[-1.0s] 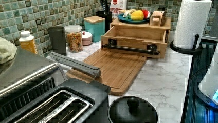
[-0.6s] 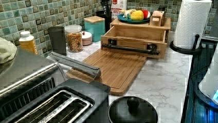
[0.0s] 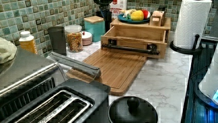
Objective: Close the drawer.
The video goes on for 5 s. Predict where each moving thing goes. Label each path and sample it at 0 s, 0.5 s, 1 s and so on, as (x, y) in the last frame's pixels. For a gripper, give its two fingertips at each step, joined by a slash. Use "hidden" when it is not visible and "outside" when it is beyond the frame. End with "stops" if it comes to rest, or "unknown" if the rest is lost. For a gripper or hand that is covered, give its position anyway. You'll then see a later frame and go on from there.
wooden drawer with black handle: (135, 41) (135, 41) (135, 41) (135, 41) (135, 41) (136, 39) (138, 35) (140, 32) stops
black robot gripper: (105, 21)/(104, 19) (102, 33)/(101, 30) (104, 48)/(104, 46) (115, 56)/(114, 54) (120, 55)/(120, 53) (125, 52)/(125, 50) (127, 47)/(127, 45) (131, 41)/(131, 39) (133, 38)/(133, 36) stops

